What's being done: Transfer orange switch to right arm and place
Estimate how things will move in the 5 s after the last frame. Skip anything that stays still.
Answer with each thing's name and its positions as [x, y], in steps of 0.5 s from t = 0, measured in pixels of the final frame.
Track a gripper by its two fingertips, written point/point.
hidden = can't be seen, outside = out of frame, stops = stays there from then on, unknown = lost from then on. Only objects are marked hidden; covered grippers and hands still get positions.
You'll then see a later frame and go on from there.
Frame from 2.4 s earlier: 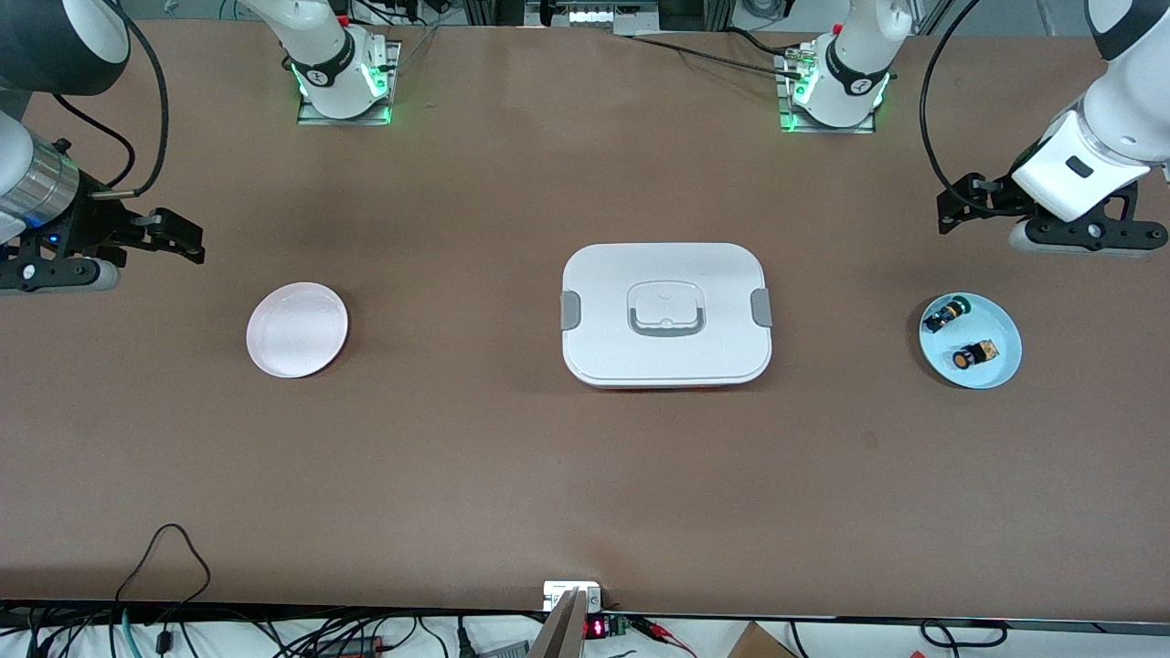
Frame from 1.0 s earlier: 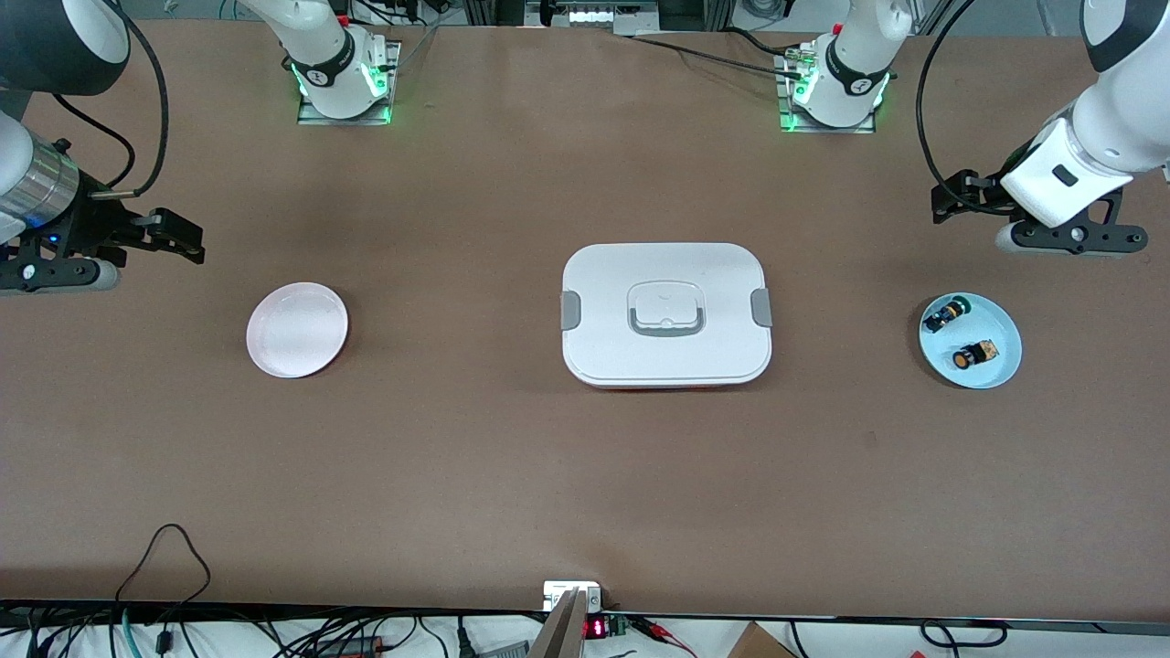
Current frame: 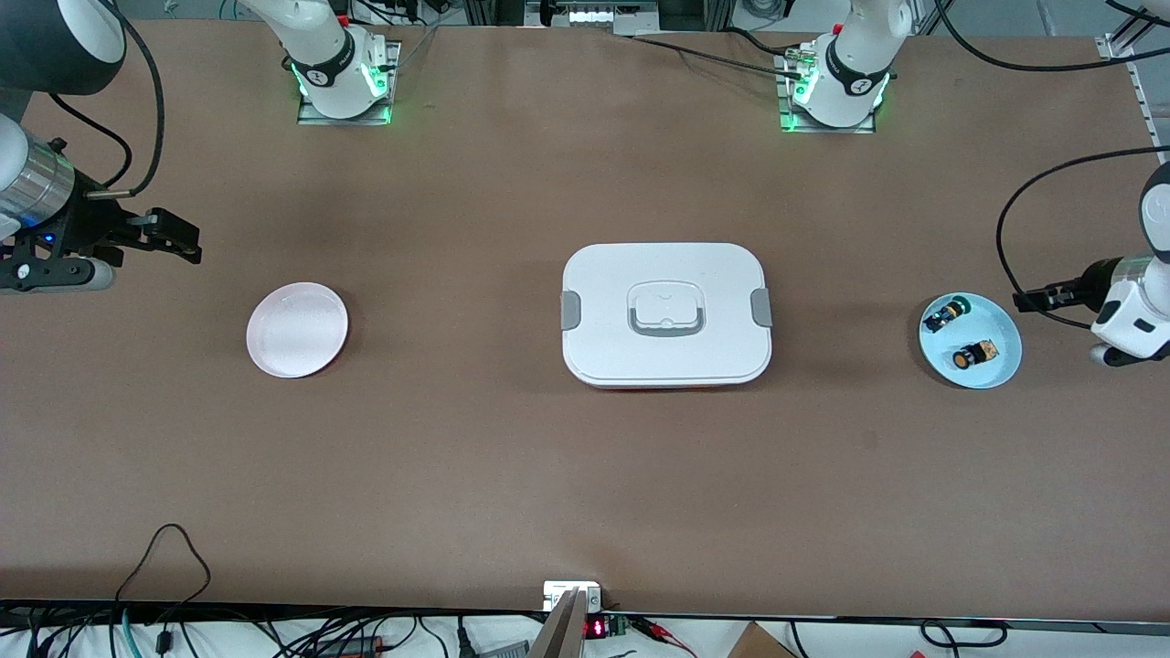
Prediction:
orange and black switch: [974, 353] [974, 353] [974, 353] [974, 353] [974, 353] [974, 353] [974, 353] [972, 347] [959, 327] [906, 299] [816, 274]
robot's left gripper: [1017, 299]/[1074, 285] [1009, 316]/[1062, 301] [989, 329]/[1040, 313] [961, 354]/[1008, 337] [969, 367]/[1014, 350] [961, 365]/[1003, 348] [958, 361]/[992, 347] [954, 352]/[988, 340] [961, 335]/[1003, 326] [871, 288]/[916, 295] [798, 253]/[829, 282]
robot's right gripper: [124, 259]/[196, 257] [126, 259]/[197, 257] [127, 259]/[198, 257] [128, 260]/[199, 257] [134, 260]/[204, 257] [145, 261]/[214, 258] [162, 267]/[230, 262] [170, 270]/[238, 262] [182, 270]/[251, 260] [191, 269]/[256, 259] [236, 265]/[292, 252]

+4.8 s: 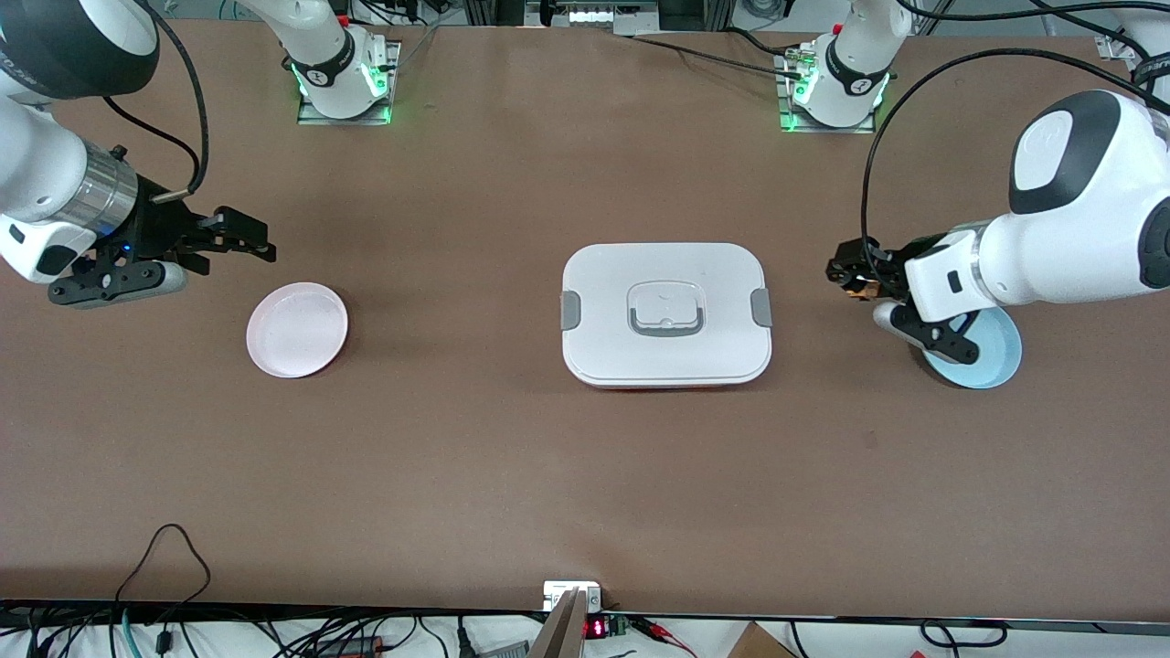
orange and black switch: [857, 281] [748, 267] [640, 264] [592, 265] [567, 254] [535, 240] [516, 232] stops
robot's left gripper: [831, 268]/[869, 289] [738, 234]/[763, 272] [621, 233]/[633, 286] [575, 228]/[586, 281] [568, 224]/[578, 278] [535, 209]/[543, 266] [506, 198]/[514, 254] stops
robot's right gripper: [209, 268]/[270, 256] [276, 257]/[320, 244] [317, 244]/[322, 228] [359, 240]/[344, 241] [398, 228]/[381, 246] [445, 226]/[430, 252] [493, 226]/[482, 253] [510, 218]/[499, 247] [522, 206]/[516, 234] [531, 213]/[527, 226] [531, 213]/[527, 226]

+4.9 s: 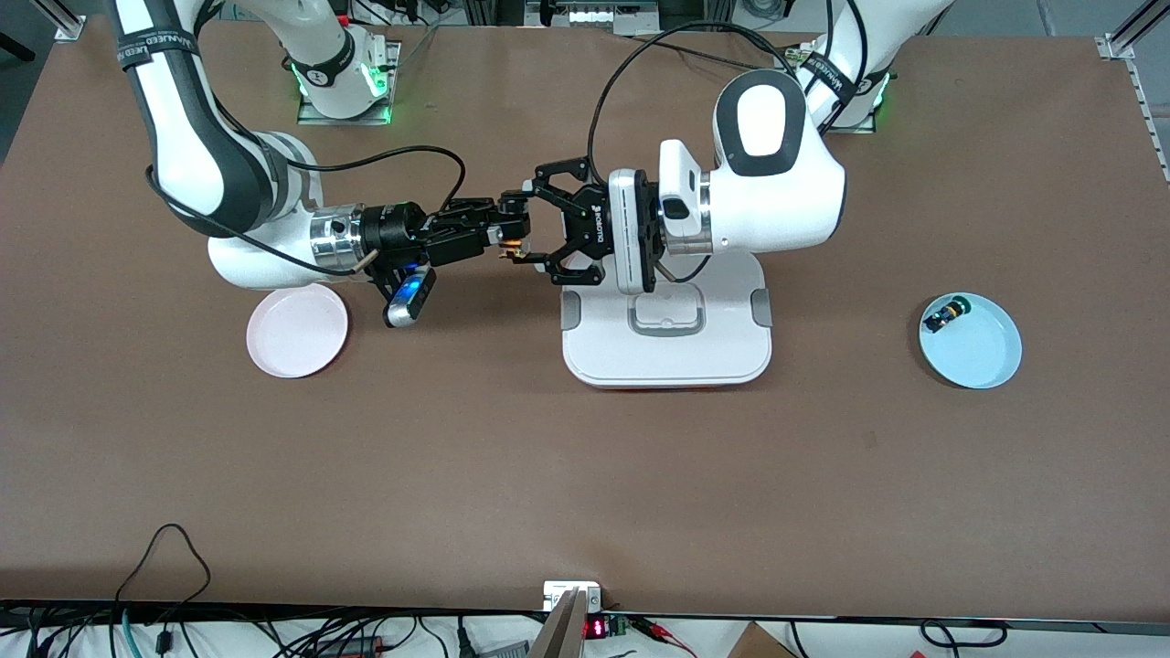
orange and black switch: [512, 230] [507, 233] [502, 236] [472, 241] [439, 237] [405, 237] [349, 265] [295, 307] [290, 325] stops
robot's left gripper: [504, 199]/[513, 255] [507, 189]/[519, 261] [515, 184]/[523, 257] [568, 176]/[573, 247] [626, 171]/[652, 224] [729, 202]/[775, 239] [867, 241]/[936, 258] [956, 235]/[1030, 238] stops
robot's right gripper: [531, 213]/[527, 226] [530, 214]/[526, 227] [523, 216]/[518, 228] [497, 223]/[493, 234] [447, 221]/[451, 223] [404, 229]/[416, 220] [333, 269]/[349, 251] [273, 323]/[286, 300] [265, 344]/[274, 322] [284, 345]/[291, 324] [286, 345]/[293, 324]

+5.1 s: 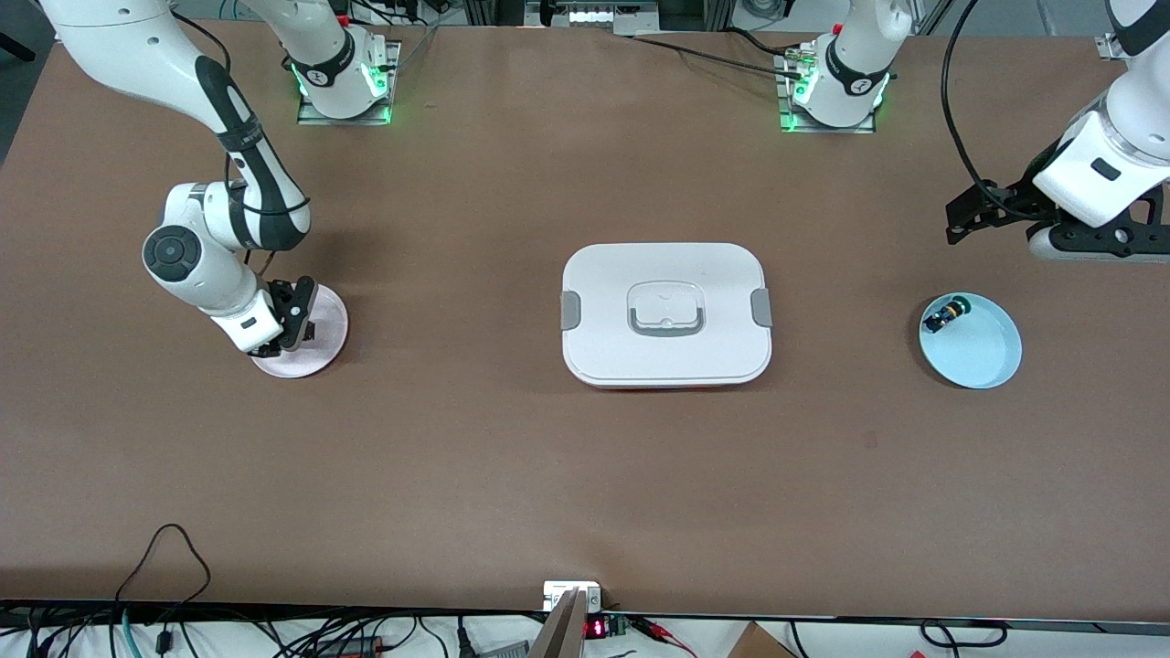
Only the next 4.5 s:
robot's right gripper: [286, 345]/[293, 324] [279, 355]/[292, 319] [253, 362]/[283, 319] [280, 305]/[329, 283] [241, 287]/[299, 272] [138, 256]/[208, 249] [98, 254]/[170, 256] [97, 264]/[171, 263] [94, 247]/[168, 246] [102, 245]/[174, 243]

